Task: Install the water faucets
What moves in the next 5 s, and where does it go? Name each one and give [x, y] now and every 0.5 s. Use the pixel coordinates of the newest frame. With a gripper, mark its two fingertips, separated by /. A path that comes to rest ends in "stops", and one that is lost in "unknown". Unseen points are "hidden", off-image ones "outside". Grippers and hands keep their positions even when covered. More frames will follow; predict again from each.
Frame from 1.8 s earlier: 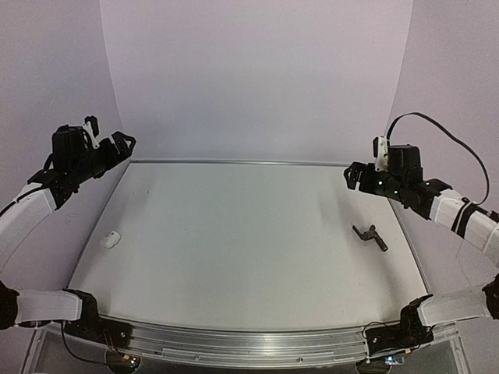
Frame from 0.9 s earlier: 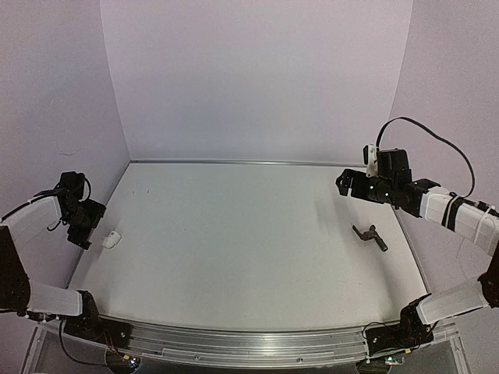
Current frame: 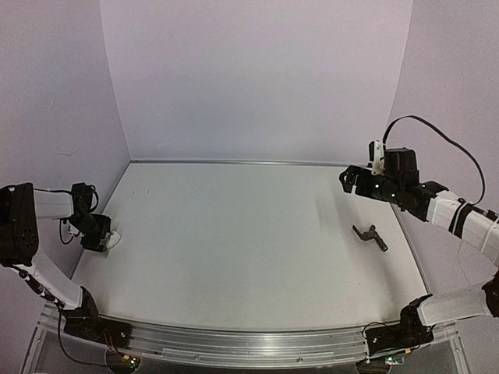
white pipe elbow fitting: [111, 240] [113, 241] [121, 235] [176, 215] [218, 205] [234, 205] [235, 206] [232, 205] [230, 203] stops
left gripper: [104, 250]/[108, 234] [106, 248]/[110, 236] [115, 239]/[119, 230] [176, 210]/[176, 205] [220, 194]/[219, 192] [236, 194]/[234, 192] [231, 188]/[229, 186] [221, 191]/[221, 187] [222, 203]/[224, 197] [227, 201]/[228, 198] [229, 200]/[230, 197]
right gripper: [345, 191]/[340, 178] [345, 191]/[339, 178] [344, 194]/[341, 182] [301, 200]/[302, 193] [258, 207]/[261, 203] [233, 211]/[236, 206] stops

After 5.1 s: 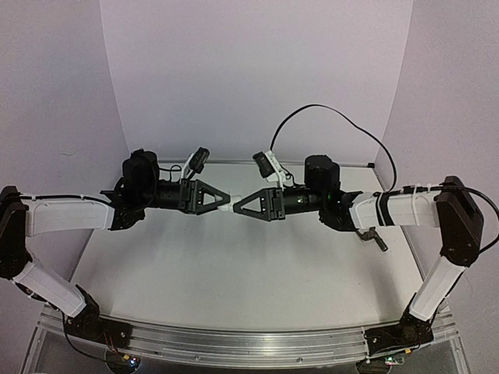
white pipe elbow fitting: [228, 203] [200, 170] [184, 160] [178, 159] [174, 157] [171, 160] [169, 163] [170, 167] [172, 168] [177, 169] [207, 181]
dark metal faucet: [371, 237] [371, 237] [371, 237] [371, 237] [364, 236] [350, 233] [342, 231] [342, 231] [342, 231] [342, 231] [334, 201]
left gripper: [230, 200]/[230, 197] [203, 168]/[202, 165] [188, 159]/[186, 156] [182, 159]/[180, 156] [177, 158]/[176, 154] [175, 162]/[174, 158] [174, 166]/[173, 162] [175, 169]/[173, 165] [177, 170]/[175, 166] [181, 169]/[179, 166] [209, 179]/[209, 175]
right gripper: [233, 209]/[235, 206] [280, 195]/[281, 191] [338, 188]/[341, 182] [374, 209]/[362, 198] [375, 226]/[354, 212] [361, 226]/[340, 212] [357, 225]/[338, 213] [356, 224]/[342, 216] [351, 226]/[340, 221] [350, 227]/[341, 225] [336, 201]/[332, 196]

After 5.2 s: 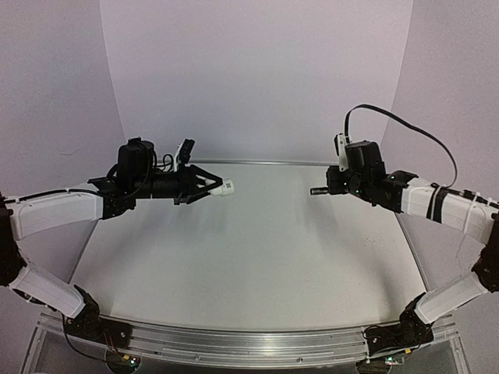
white pipe elbow fitting: [220, 187] [230, 204] [225, 206] [214, 187] [212, 181] [211, 173] [209, 170] [200, 164] [201, 173] [199, 169] [198, 169]
dark metal faucet: [331, 187] [282, 178] [249, 172] [253, 156] [247, 148] [246, 142] [244, 140] [237, 135] [236, 146] [233, 146] [232, 148]
left gripper: [221, 184]/[222, 179] [224, 210]/[229, 194] [219, 213]/[223, 195] [205, 197]/[208, 177] [203, 191]/[206, 171] [203, 185]/[205, 165] [201, 182]/[203, 162] [193, 175]/[195, 159] [196, 176]/[198, 166] [197, 169]/[197, 163] [198, 167]/[197, 163]
right gripper: [331, 189]/[328, 182] [277, 173]/[276, 166] [240, 170]/[247, 162] [245, 153]/[254, 144] [240, 145]/[249, 136] [238, 139]/[248, 131] [235, 136]/[246, 129] [228, 129]/[238, 122] [227, 138]/[236, 132] [225, 137]/[233, 132] [223, 139]/[231, 135]

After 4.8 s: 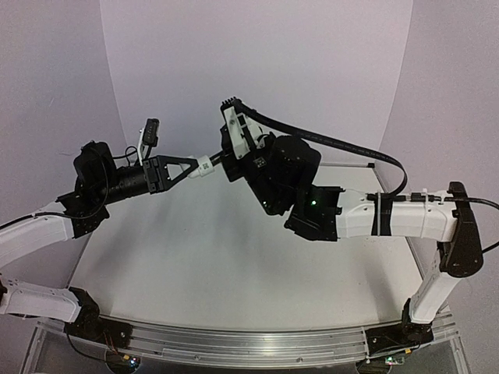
white pipe elbow fitting: [198, 168] [197, 170] [195, 172] [193, 169] [195, 172] [200, 178] [205, 185] [210, 195] [214, 208] hidden [218, 245]
dark metal faucet: [232, 146] [232, 151] [232, 156] [231, 155] [232, 161] [234, 169] [236, 179] [238, 191] [238, 205] [238, 216] [240, 236]
left gripper: [198, 166]/[197, 161] [198, 170]/[197, 165] [199, 173]/[197, 168] [197, 171]/[193, 164] [199, 177]/[192, 166] [205, 183]/[196, 169] [209, 191]/[201, 177] [213, 203]/[207, 187] [218, 216]/[213, 199] [222, 229]/[218, 212] [227, 246]/[222, 229]
right gripper: [224, 136]/[232, 132] [222, 142]/[230, 138] [221, 146]/[227, 143] [220, 146]/[226, 142] [220, 151]/[225, 148] [224, 160]/[228, 156] [226, 171]/[230, 167] [229, 184]/[232, 179] [230, 199]/[232, 193] [231, 212]/[228, 203] [237, 201]/[224, 188]

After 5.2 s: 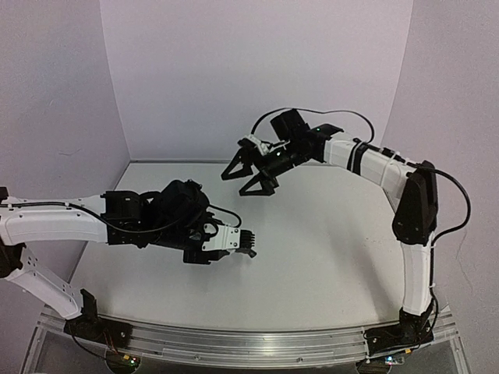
white pipe elbow fitting: [218, 245] [215, 197] [204, 163] [204, 160] [203, 160] [202, 163] [200, 161] [198, 161] [198, 167] [199, 174] [201, 182]
dark metal faucet: [242, 245] [241, 201] [241, 165] [246, 163] [246, 161] [244, 164] [242, 162] [241, 161] [239, 167] [238, 174] [237, 184]
left gripper: [229, 253]/[224, 236] [220, 203]/[212, 189] [204, 165]/[205, 155] [200, 165]/[204, 149] [202, 168]/[203, 150] [200, 171]/[201, 152] [198, 170]/[199, 150] [197, 169]/[197, 150] [196, 175]/[198, 156] [196, 181]/[200, 163] [197, 184]/[203, 170]
right gripper: [239, 193]/[222, 178] [267, 178]/[268, 173] [278, 189]/[290, 172] [272, 178]/[281, 172] [266, 162]/[260, 196] [246, 170]/[249, 193] [236, 170]/[241, 188] [236, 160]/[241, 179] [236, 167]/[238, 182] [235, 175]/[235, 185] [234, 190]/[235, 179]

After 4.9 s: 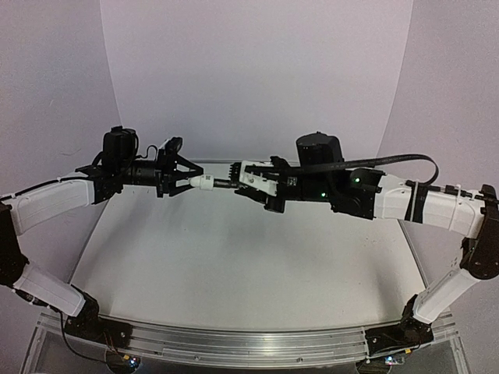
white pipe elbow fitting: [201, 182] [197, 182] [188, 175] [190, 179] [190, 177] [187, 172] [186, 168] [186, 170] [185, 170] [184, 171] [186, 163]
dark metal faucet: [237, 184] [233, 188] [224, 184] [227, 186] [226, 184] [224, 178] stops
left gripper: [197, 185]/[203, 171] [195, 179]/[200, 168] [189, 168]/[191, 161] [191, 171]/[193, 165] [190, 171]/[192, 163] [186, 170]/[190, 159] [183, 169]/[188, 155] [183, 171]/[188, 157] [183, 172]/[188, 157] [182, 171]/[186, 157] [183, 165]/[188, 150]
right gripper: [235, 191]/[235, 180] [231, 184]/[235, 173] [225, 168]/[226, 165] [235, 167]/[237, 180] [236, 177]/[238, 182] [229, 195]/[232, 175] [223, 209]/[227, 168] [218, 189]/[223, 158] [218, 182]/[222, 163] [215, 184]/[220, 171] [219, 175]/[221, 171]

